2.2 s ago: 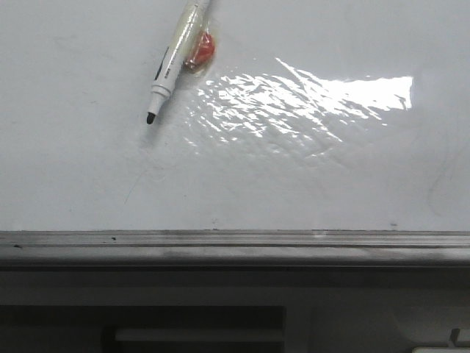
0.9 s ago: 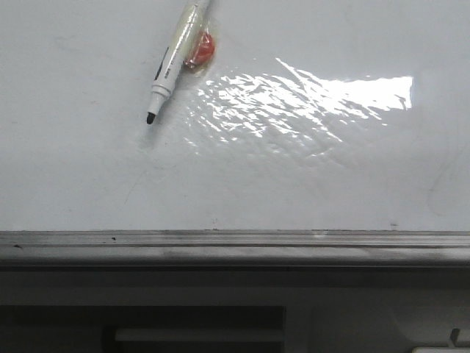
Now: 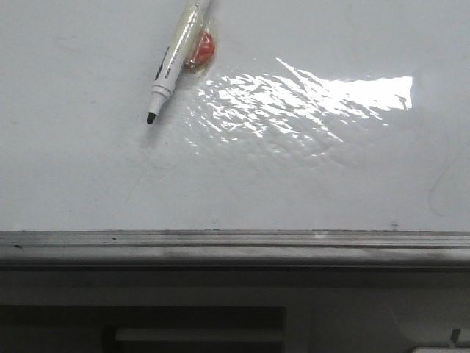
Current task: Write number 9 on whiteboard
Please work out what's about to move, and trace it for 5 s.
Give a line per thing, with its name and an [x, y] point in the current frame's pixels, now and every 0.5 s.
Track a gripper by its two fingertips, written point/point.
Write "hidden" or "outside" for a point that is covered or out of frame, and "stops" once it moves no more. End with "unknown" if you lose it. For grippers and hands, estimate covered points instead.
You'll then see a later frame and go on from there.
white marker with taped red magnet: [184, 48] [185, 48] [186, 48] [186, 48] [185, 53] [192, 86] [197, 94] [191, 104] [218, 104] [353, 18] [319, 3]
left gripper: outside outside outside outside [187, 87]/[147, 95] [149, 171]/[135, 140] [126, 203]/[121, 149] [119, 219]/[114, 158] [110, 249]/[105, 176] outside outside
right gripper: outside outside outside outside outside outside [276, 6]/[290, 0] [189, 36]/[218, 22] [72, 77]/[121, 51] outside outside

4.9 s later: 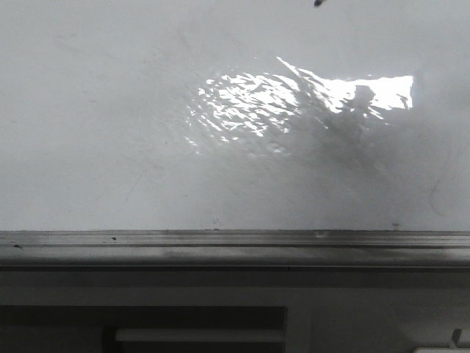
white marker with taped red magnet: [319, 3] hidden [319, 1] [305, 10] [314, 23] [326, 6] [370, 90] [382, 40] [336, 37] [290, 34] [272, 37]
left gripper: outside outside outside outside outside outside outside outside outside [257, 126]/[211, 70] [261, 146]/[219, 85]
right gripper: outside outside outside outside [291, 2]/[303, 0] outside [326, 68]/[342, 15] [338, 15]/[356, 0] outside outside outside

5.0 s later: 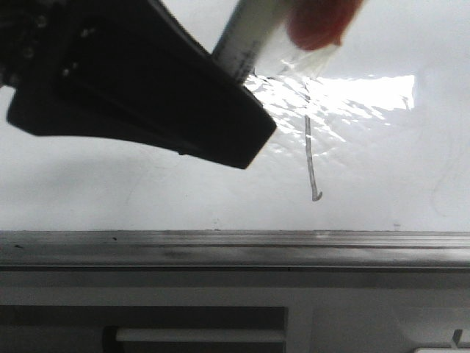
white marker with taped red magnet: [272, 37] [243, 48] [214, 60] [147, 54] [167, 53] [172, 58] stops
left gripper: [261, 146]/[219, 85] [240, 147]/[199, 103] [219, 149]/[180, 121] [156, 121]/[123, 120] [173, 101]/[141, 105] [189, 95]/[130, 102] [220, 71]/[125, 90] outside outside outside outside

